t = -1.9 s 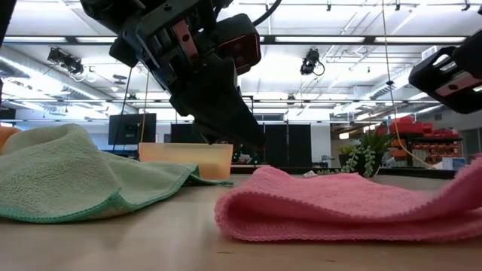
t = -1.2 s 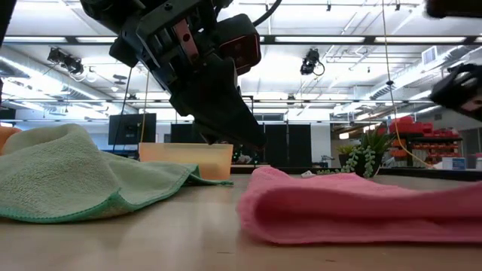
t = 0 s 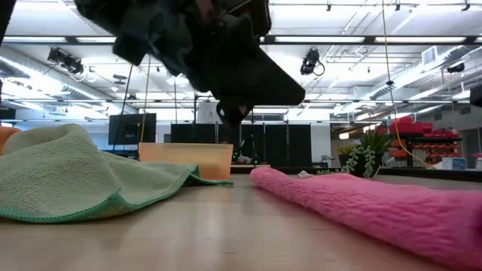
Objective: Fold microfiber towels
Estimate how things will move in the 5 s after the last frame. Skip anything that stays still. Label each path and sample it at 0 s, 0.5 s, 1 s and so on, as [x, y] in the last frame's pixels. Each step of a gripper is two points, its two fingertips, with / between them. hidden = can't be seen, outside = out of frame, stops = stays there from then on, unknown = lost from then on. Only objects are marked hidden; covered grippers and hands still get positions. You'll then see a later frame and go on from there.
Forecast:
pink microfiber towel: [392, 207] [392, 207] [392, 207] [391, 207] [388, 205] [385, 207] [378, 205] [377, 205] [372, 173] [374, 120] [399, 169]
robot's left gripper: [301, 99]/[301, 97] [350, 160]/[350, 159] [347, 175]/[348, 174] [346, 173]/[348, 170] [374, 83]/[375, 73] [373, 146]/[368, 142] [353, 205]/[323, 247] [335, 238]/[330, 247] [334, 106]/[334, 105] outside [312, 107]/[312, 107]
robot's right gripper: outside outside outside outside outside outside outside outside outside outside [471, 130]/[471, 131]

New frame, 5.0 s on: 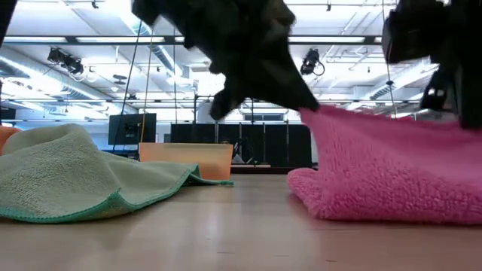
pink microfiber towel: [399, 169] [390, 184] [388, 183] [388, 187] [387, 187] [383, 187] [378, 185] [377, 185] [371, 187] [388, 198] [388, 198]
robot's left gripper: [312, 107]/[312, 107] [303, 150]/[304, 150] [298, 155]/[300, 153] [292, 126]/[300, 119] [305, 165]/[306, 164] [302, 174]/[303, 173] [304, 145]/[305, 144] [295, 184]/[296, 183] [288, 192]/[288, 192] [311, 144]/[313, 142] [309, 160]/[310, 159]
robot's right gripper: [471, 130]/[471, 131] [408, 151]/[408, 151] [397, 153]/[397, 155] [389, 107]/[391, 115] [409, 173]/[409, 173] [377, 175]/[377, 175] [357, 139]/[357, 139] [432, 146]/[433, 146] [413, 178]/[413, 178] [398, 128]/[398, 128] outside

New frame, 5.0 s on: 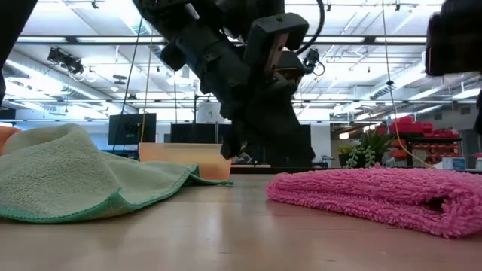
pink microfiber towel: [388, 198] [392, 191] [392, 191] [392, 190] [392, 190] [392, 190] [395, 190] [401, 187] [343, 157] [269, 119] [203, 137]
robot's left gripper: [309, 160]/[310, 159] [304, 184]/[305, 184] [299, 134]/[303, 129] [294, 165]/[324, 138] [287, 185]/[323, 161] [299, 198]/[335, 172] [311, 213]/[335, 197] [326, 203]/[328, 201] [303, 129]/[304, 128] [234, 104]/[235, 104] [184, 134]/[184, 134]
robot's right gripper: outside [430, 186]/[430, 186] [419, 82]/[419, 84] outside [478, 149]/outside [446, 172]/[480, 203] [422, 173]/[451, 199] [418, 181]/[421, 183] [349, 113]/[350, 114] [282, 91]/[282, 91] [218, 120]/[218, 120]

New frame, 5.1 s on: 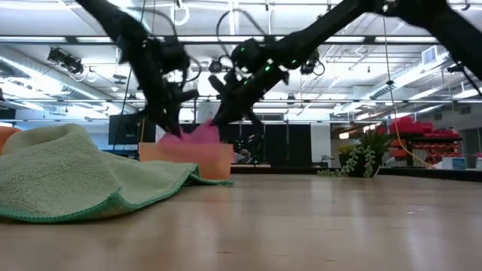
pink microfiber towel: [190, 143] [188, 156] [188, 158] stops
robot's left gripper: [178, 140]/[179, 140] [176, 158]/[179, 157] [176, 154]/[181, 152] [169, 150]/[175, 148] [188, 122]/[190, 120] [179, 158]/[180, 158] [193, 129]/[194, 128] [146, 125]/[141, 114] [116, 66]/[41, 15] [131, 195]/[105, 187] [115, 164]/[79, 150]
robot's right gripper: [212, 125]/[212, 126] [214, 142]/[214, 142] [218, 144]/[222, 146] [233, 129]/[243, 134] [237, 81]/[244, 87] [267, 85]/[274, 89] [288, 83]/[295, 92] [314, 82]/[317, 94] [330, 65]/[328, 80] stops

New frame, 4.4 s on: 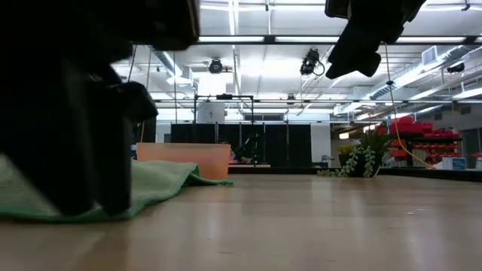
green microfiber towel: [87, 179] [87, 179] [87, 179] [88, 168] [86, 137] [96, 112] [125, 108] [154, 103] [203, 91] [245, 91] [235, 147]
robot's left gripper: [119, 203]/[80, 200] [121, 151]/[74, 126] [127, 183]/[102, 181] [109, 232]/[108, 234] [127, 15]/[127, 13] [115, 9]/[115, 7] [77, 5]/[77, 5] outside outside outside [145, 32]/[144, 31]
robot's right gripper: [331, 63]/[329, 78] [331, 64]/[329, 78] [331, 64]/[329, 78] [327, 62]/[326, 76] [270, 116]/[275, 127] [211, 167]/[226, 178] [198, 202]/[204, 203] [295, 74]/[295, 74] [356, 10]/[356, 10] outside outside

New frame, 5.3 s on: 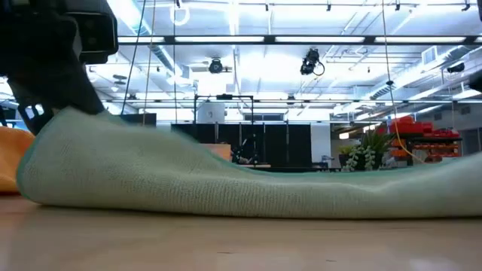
green microfiber towel: [230, 181] [246, 176] [278, 169] [283, 174] [286, 181] [297, 181] [301, 188] stops
robot's left gripper: [101, 111]/[101, 110] [106, 107]/[106, 106] [149, 126]/[150, 126] [161, 138]/[162, 137] [164, 134]/[170, 128] [159, 190]/[160, 189] [251, 93]/[253, 87] [192, 120]/[192, 119] [141, 171]/[141, 171] [169, 173]/[169, 173] [183, 187]/[183, 187]
robot's right gripper: outside outside [420, 125]/[420, 125] [383, 150]/[383, 150] [380, 146]/[383, 147] [414, 162]/[415, 162] [405, 168]/[405, 167] [346, 114]/[346, 114] [262, 147]/[262, 147] [280, 191]/[280, 191] [283, 196]/[284, 197]

